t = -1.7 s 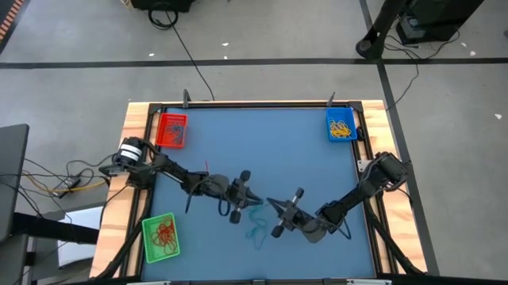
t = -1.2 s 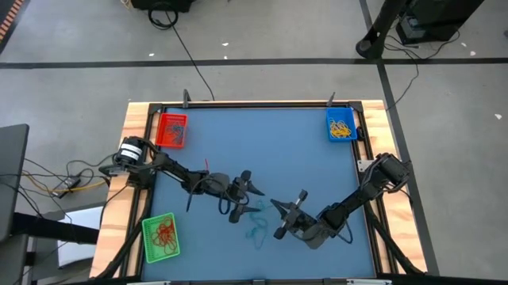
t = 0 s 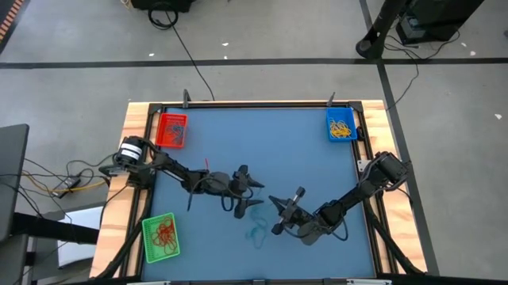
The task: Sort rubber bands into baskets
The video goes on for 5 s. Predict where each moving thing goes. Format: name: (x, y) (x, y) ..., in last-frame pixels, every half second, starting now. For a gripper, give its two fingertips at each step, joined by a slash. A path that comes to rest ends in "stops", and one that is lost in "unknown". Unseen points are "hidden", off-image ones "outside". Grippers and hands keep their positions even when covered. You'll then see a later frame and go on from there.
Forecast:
teal rubber band: (259, 214) (258, 214) (253, 209) (233, 179) (213, 149) (209, 146) stops
robot's left gripper: (264, 187)/(264, 202) (265, 193)/(263, 204) (263, 198)/(263, 199) (243, 168)/(243, 168) (195, 121)/(195, 121) (192, 120)/(192, 120) (171, 116)/(171, 116) (173, 127)/(175, 127) (200, 128)/(204, 132) (208, 146)/(211, 152) (210, 147)/(212, 151)
robot's right gripper: (269, 197)/(269, 197) (270, 196)/(270, 196) (267, 195)/(268, 193) (265, 198)/(269, 191) (262, 207)/(265, 199) (262, 209)/(265, 202) (263, 210)/(266, 203) (263, 212)/(266, 204) (263, 212)/(266, 205) (265, 218)/(268, 211) (267, 221)/(269, 214)

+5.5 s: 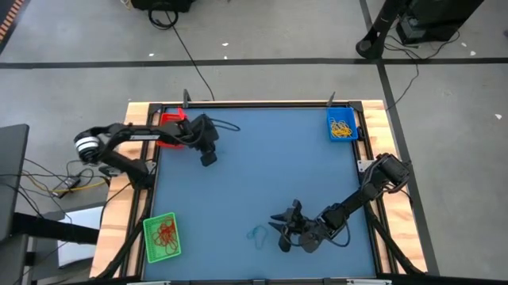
teal rubber band: (209, 143) (196, 138) hidden hidden hidden (176, 131) stops
teal rubber band: (256, 236) (256, 236) (256, 236) (256, 236) (256, 236) (256, 236) (256, 236) (255, 235) (253, 228) (252, 221) (250, 213)
robot's left gripper: (215, 148)/(215, 148) (186, 123)/(187, 123) (172, 123)/(173, 123) (171, 125)/(180, 129) (203, 139)/(208, 143) (229, 175)/(230, 183) (239, 200)/(239, 208) (243, 212)/(242, 220) (242, 220)/(239, 229) (243, 213)/(242, 221) (244, 206)/(244, 215)
robot's right gripper: (269, 223)/(271, 217) (268, 220)/(270, 215) (265, 218)/(266, 212) (259, 224)/(258, 215) (256, 221)/(255, 208) (258, 231)/(257, 218) (258, 230)/(258, 220) (259, 236)/(257, 228) (258, 230)/(258, 229) (251, 214)/(251, 214) (249, 205)/(249, 205)

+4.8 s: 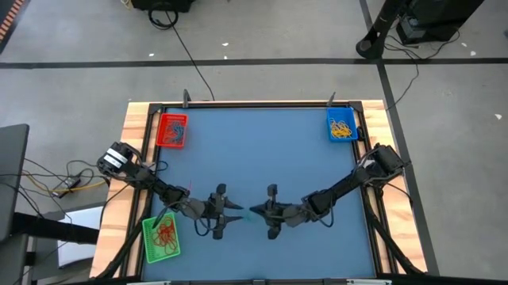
teal rubber band: (251, 216) (249, 210) (248, 205) (249, 204) (248, 194) (224, 164) hidden hidden hidden hidden (177, 133)
robot's left gripper: (244, 209)/(243, 218) (246, 201)/(246, 209) (247, 201)/(247, 209) (248, 204)/(248, 205) (249, 197)/(249, 197) (228, 157)/(228, 157) (196, 127)/(196, 127) (175, 123)/(176, 123) (169, 125)/(177, 128) (186, 126)/(192, 134) (198, 152)/(197, 161)
robot's right gripper: (250, 210)/(250, 210) (248, 202)/(248, 202) (248, 198)/(248, 198) (249, 193)/(249, 191) (252, 198)/(253, 194) (258, 205)/(259, 201) (259, 203)/(260, 200) (259, 204)/(260, 201) (268, 195)/(270, 189) (289, 188)/(290, 181) (309, 176)/(309, 175)

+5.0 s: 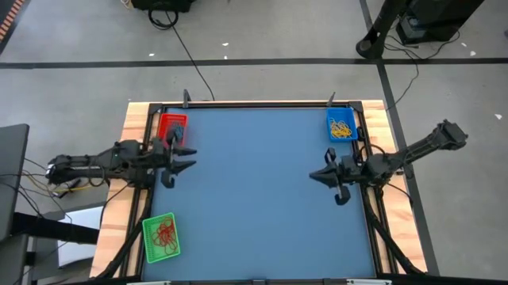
robot's left gripper: (198, 152)/(197, 161) (200, 164)/(199, 168) (199, 168)/(199, 171) (198, 169)/(197, 172) (195, 167)/(194, 170) (191, 166)/(191, 169) (196, 170)/(196, 173) stops
robot's right gripper: (309, 176)/(309, 175) (308, 176)/(308, 176) (309, 172)/(309, 172) (313, 170)/(313, 169) (318, 169)/(318, 169) (321, 164)/(321, 164) stops

